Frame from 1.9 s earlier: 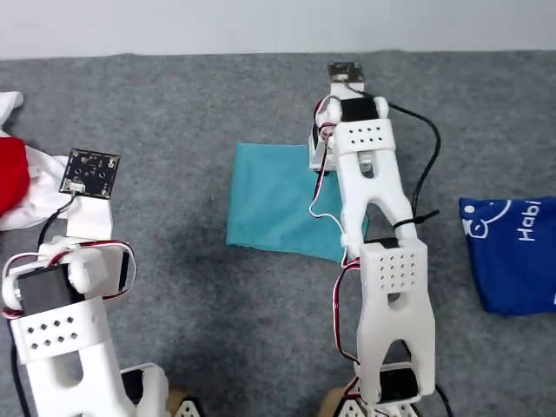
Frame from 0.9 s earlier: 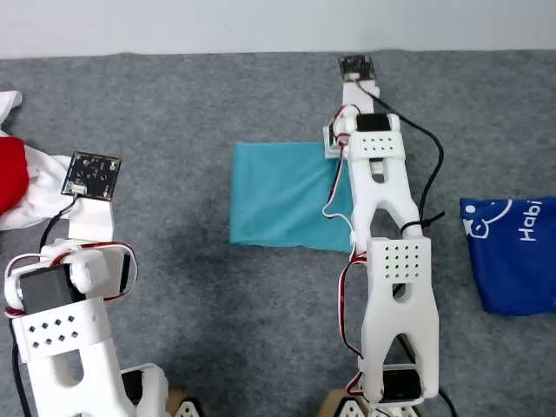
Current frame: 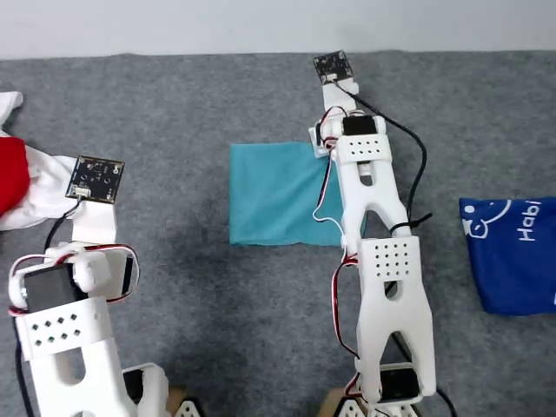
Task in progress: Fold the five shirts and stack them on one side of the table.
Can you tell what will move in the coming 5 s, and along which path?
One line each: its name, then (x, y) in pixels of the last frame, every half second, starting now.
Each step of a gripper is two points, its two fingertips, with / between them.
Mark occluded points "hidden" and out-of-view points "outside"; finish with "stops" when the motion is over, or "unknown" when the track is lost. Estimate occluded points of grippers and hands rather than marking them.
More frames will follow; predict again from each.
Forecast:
teal folded shirt: (298, 193) (298, 193) (298, 193) (297, 193) (294, 193) (313, 193) (334, 179) (330, 169) stops
right gripper: (341, 158)/(348, 156) (337, 152)/(347, 150) (325, 175)/(346, 172) (317, 193)/(344, 190) (319, 191)/(344, 190) (341, 191)/(365, 185) (366, 174)/(383, 163) (361, 163)/(373, 150) (363, 146)/(376, 136) (359, 149)/(376, 144) (360, 140)/(380, 140)

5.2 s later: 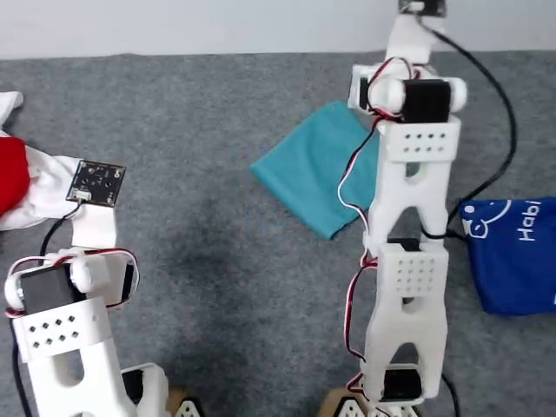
teal folded shirt: (330, 169) (330, 169) (330, 169) (330, 169) (330, 169) (330, 166) (327, 164) (325, 165) (357, 149) (404, 157) (453, 173)
right gripper: (361, 135)/(382, 136) (374, 132)/(395, 139) (371, 153)/(396, 168) (341, 182)/(373, 194) (326, 170)/(360, 183) (321, 174)/(352, 185) (332, 174)/(346, 179) (337, 171)/(346, 174) (370, 150)/(379, 153) (423, 156)/(431, 159) (478, 169)/(486, 173)

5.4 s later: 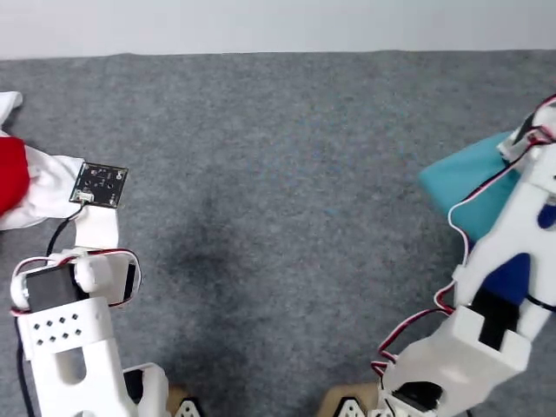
teal folded shirt: (492, 185) (525, 207) (532, 196) (532, 240) (533, 251) (534, 256) (534, 258) (533, 258) (533, 258) (531, 257) (526, 256)
right gripper: (522, 179)/(530, 184) outside outside (549, 244)/(554, 252) (553, 252)/(554, 259) (554, 255)/(554, 262) outside (533, 231)/(553, 252) (518, 247)/(536, 268) (501, 222)/(521, 241) (469, 195)/(493, 211)

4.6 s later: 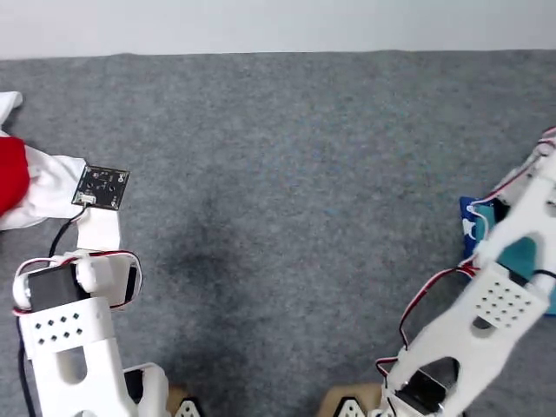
red shirt: (9, 174) (9, 174) (9, 174) (9, 174) (9, 174) (9, 174) (9, 174) (10, 175) (10, 177) (66, 184) (173, 223)
left gripper: (112, 284)/(105, 283) (112, 284)/(105, 283) (112, 284)/(105, 283) (106, 280)/(98, 279) (75, 261)/(62, 259) (45, 242)/(26, 238) (26, 230)/(4, 226) outside outside (59, 207)/(52, 205) (122, 226)/(115, 223)
right gripper: (498, 215)/(518, 233) (474, 195)/(498, 210) (497, 190)/(518, 205) (507, 187)/(526, 200) (494, 223)/(509, 235) (480, 258)/(493, 270) (470, 283)/(481, 294) (465, 291)/(476, 302) (460, 299)/(471, 310) stops

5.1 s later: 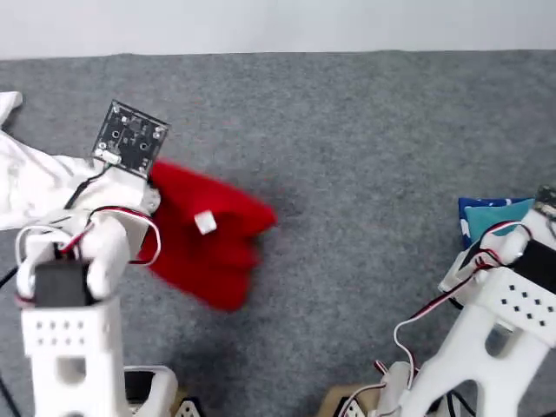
red shirt: (195, 232) (146, 263) (146, 263) (146, 263) (146, 263) (146, 263) (146, 263) (146, 263) (146, 263) (146, 263) (161, 250)
left gripper: (137, 230)/(130, 228) (71, 269)/(56, 268) (48, 298)/(31, 298) (24, 326)/(7, 328) outside outside outside outside outside outside outside
right gripper: (458, 302)/(468, 312) (461, 300)/(473, 304) (379, 287)/(391, 284) (296, 274)/(310, 265) (229, 248)/(248, 242) (211, 245)/(232, 241) (195, 255)/(216, 248) (190, 248)/(213, 242) (193, 252)/(212, 248) (202, 258)/(208, 256) (218, 235)/(225, 233)

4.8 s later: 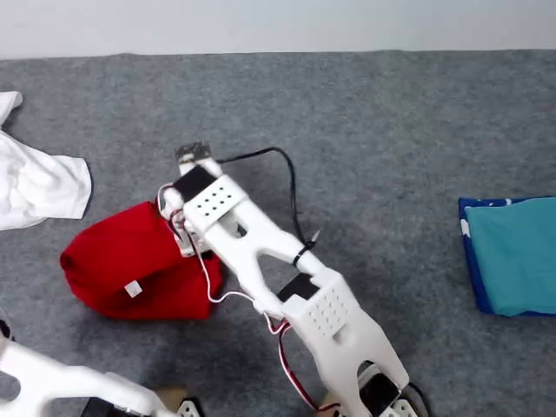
red shirt: (147, 262) (183, 231) (230, 206) (266, 222) (274, 232) stops
left gripper: outside (19, 325)/(5, 328) (75, 306)/(63, 305) (113, 282)/(99, 280) (148, 213)/(131, 207) (199, 169)/(172, 156) (228, 177)/(195, 162) (233, 177)/(199, 166) (224, 176)/(194, 167) (215, 176)/(201, 170) (213, 172)/(193, 163)
right gripper: (203, 255)/(210, 254) (241, 204)/(248, 202) (334, 155)/(341, 154) (391, 195)/(398, 195) (397, 235)/(404, 235) (396, 244)/(403, 244) (394, 252)/(401, 252) stops

